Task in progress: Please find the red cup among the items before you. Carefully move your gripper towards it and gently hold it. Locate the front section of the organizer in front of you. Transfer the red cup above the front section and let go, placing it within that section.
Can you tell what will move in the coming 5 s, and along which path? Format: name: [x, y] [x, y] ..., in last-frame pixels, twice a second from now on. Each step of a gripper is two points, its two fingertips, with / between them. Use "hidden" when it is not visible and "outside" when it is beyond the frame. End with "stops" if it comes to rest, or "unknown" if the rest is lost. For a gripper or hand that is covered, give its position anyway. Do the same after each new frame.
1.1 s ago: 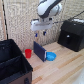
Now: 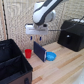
red cup: [28, 54] [28, 54] [28, 54] [28, 54] [28, 54] [28, 54] [27, 54] [28, 54] [28, 47] [27, 40] [27, 34]
dark blue notebook: [40, 52] [40, 52] [40, 52] [41, 52] [43, 53] [45, 53] [44, 54] stops
light blue bowl: [51, 56] [51, 56] [51, 56] [52, 56] [53, 55] [54, 55] [54, 55] stops
gripper: [40, 40]/[32, 39] [38, 43]/[30, 42] [36, 48]/[28, 48] [35, 52]/[28, 51] [36, 54]/[29, 53] [35, 56]/[28, 56] [34, 56]/[29, 56] [32, 52]/[31, 52] [31, 50]/[31, 50] [32, 40]/[31, 40] [32, 31]/[32, 31]

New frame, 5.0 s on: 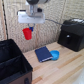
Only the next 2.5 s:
red cup: [27, 34] [21, 39] [15, 45] [8, 55] [9, 70] [14, 77]
gripper: [32, 31]/[32, 31] [30, 27]/[29, 27] [24, 34]/[23, 34] [13, 50]/[13, 50] [11, 62]/[11, 62] [16, 54]/[8, 55]

